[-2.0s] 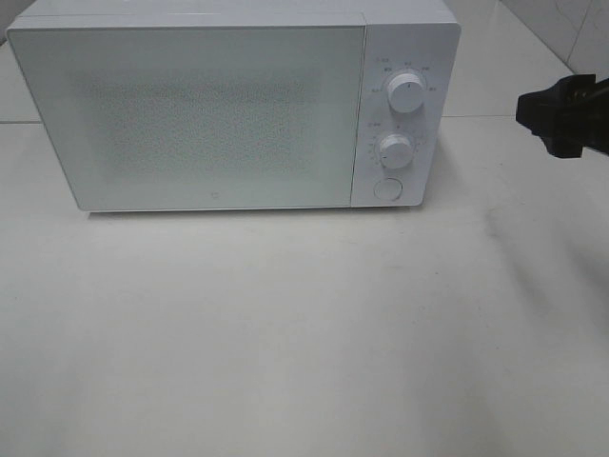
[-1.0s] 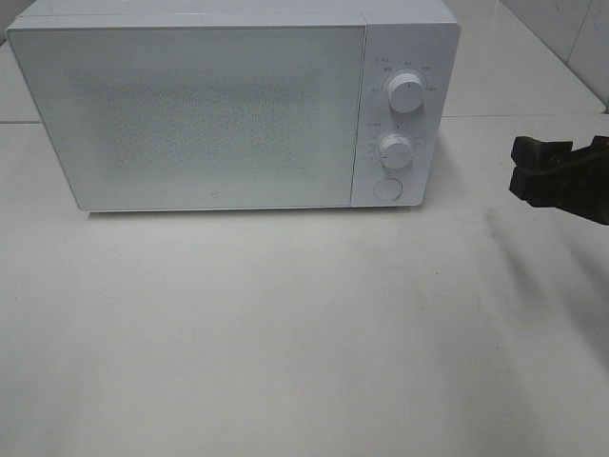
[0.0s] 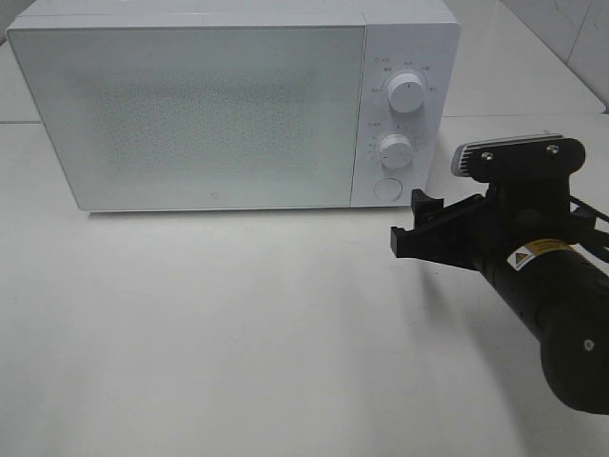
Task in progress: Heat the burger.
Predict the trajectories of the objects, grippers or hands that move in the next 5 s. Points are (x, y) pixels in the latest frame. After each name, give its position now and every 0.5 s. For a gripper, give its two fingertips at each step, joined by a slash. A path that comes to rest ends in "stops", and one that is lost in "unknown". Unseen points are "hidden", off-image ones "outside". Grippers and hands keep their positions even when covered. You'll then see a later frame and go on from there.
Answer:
right gripper: (413, 200)/(418, 193) (420, 195)/(425, 191) (427, 190)/(433, 188) (429, 194)/(434, 194) (423, 208)/(426, 211) (418, 210)/(420, 214) (403, 196)/(405, 201) (391, 188)/(392, 193) stops

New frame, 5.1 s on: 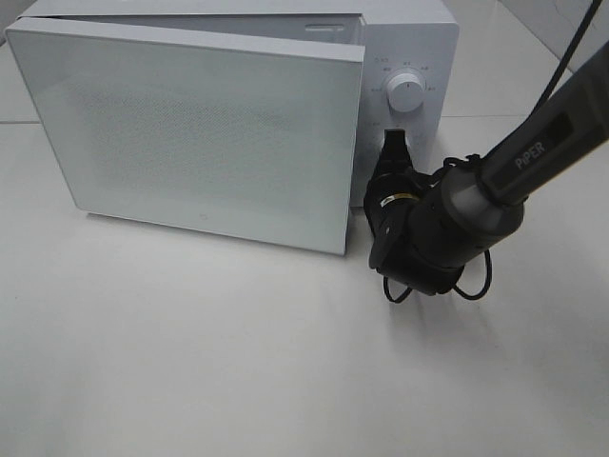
white microwave door: (193, 134) (154, 186) (141, 195) stops
right gripper: (386, 186)/(388, 190) (386, 186)/(388, 190) (393, 180)/(395, 185) (393, 193)/(396, 197) (379, 212)/(382, 214) (358, 255)/(363, 255) (379, 255)/(384, 255) (383, 228)/(390, 233) (386, 201)/(396, 210) (369, 204)/(378, 211) (326, 189)/(338, 199)

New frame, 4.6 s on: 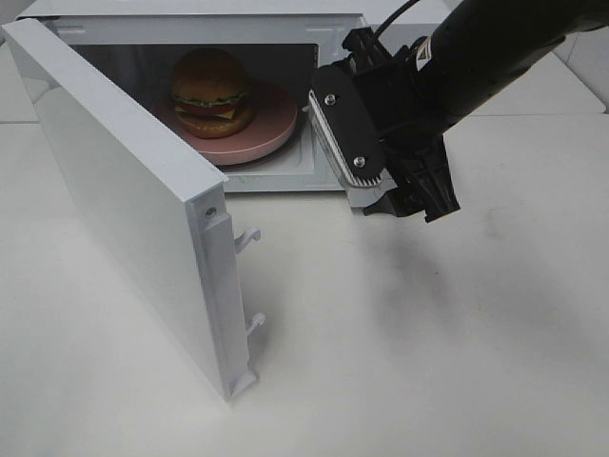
burger: (212, 93) (212, 93) (212, 93) (212, 93) (212, 93) (212, 93) (212, 93) (212, 93) (208, 99) (207, 110) (206, 110)
pink plate: (225, 121) (225, 121) (225, 121) (225, 121) (225, 121) (225, 121) (225, 121) (225, 121) (222, 125) (221, 137) (221, 139)
right gripper: (364, 206)/(373, 212) (316, 185)/(330, 196) (283, 170)/(294, 188) (264, 163)/(270, 189) (252, 154)/(255, 183) (245, 148)/(246, 179) (242, 148)/(244, 169) (242, 151)/(244, 162) (241, 155)/(243, 165) (247, 165)/(249, 174) (253, 167)/(255, 177)

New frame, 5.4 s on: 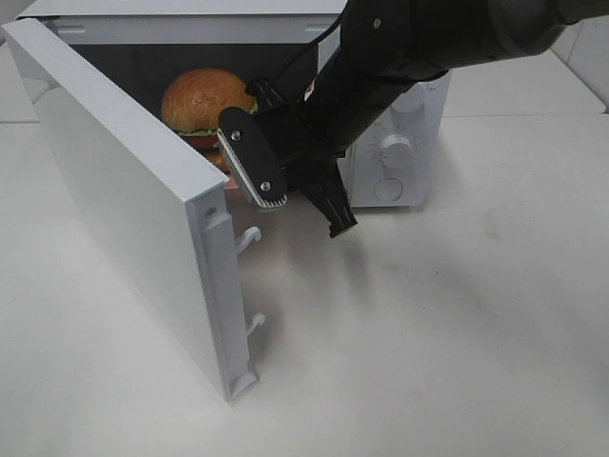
burger: (209, 121) (227, 134) (269, 147) (310, 160) (361, 171) (432, 178) (532, 178) (598, 184) hidden hidden hidden
pink plate: (225, 149) (242, 161) (284, 181) (326, 201) (381, 221) (456, 237) (556, 241) (603, 241) (607, 250) hidden (607, 281)
right gripper: (262, 178)/(265, 188) (286, 195)/(289, 207) (324, 226)/(330, 242) (363, 257)/(370, 276) (412, 288)/(420, 310) (482, 312)/(490, 337) (572, 316)/(576, 345) outside outside outside (607, 328)/(607, 347)

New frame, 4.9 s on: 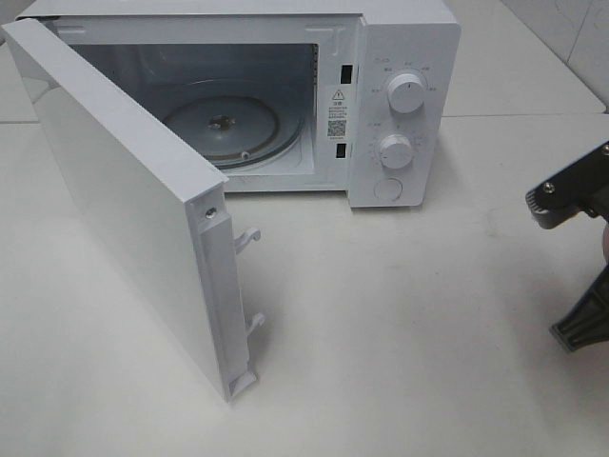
pink plate: (607, 281) hidden (607, 348) stops
right gripper: (607, 328)/(607, 348) (607, 324)/(607, 343) (593, 327)/(588, 344) (585, 328)/(576, 345) (582, 311)/(558, 326) (573, 304)/(540, 324) (571, 317)/(542, 328) (585, 328)/(562, 314) outside outside outside

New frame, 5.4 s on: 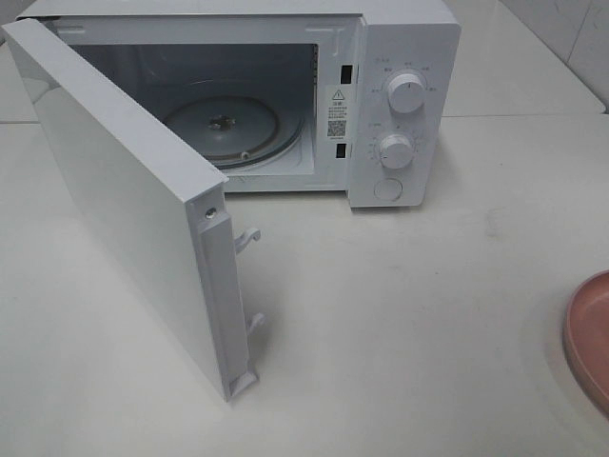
white microwave door: (139, 197) (139, 197) (139, 197) (139, 197) (139, 197) (139, 197) (139, 197) (139, 197) (142, 196) (162, 177) (187, 152)
left gripper: outside outside outside outside outside outside outside outside outside (106, 130)/(111, 142) (147, 119)/(152, 131)

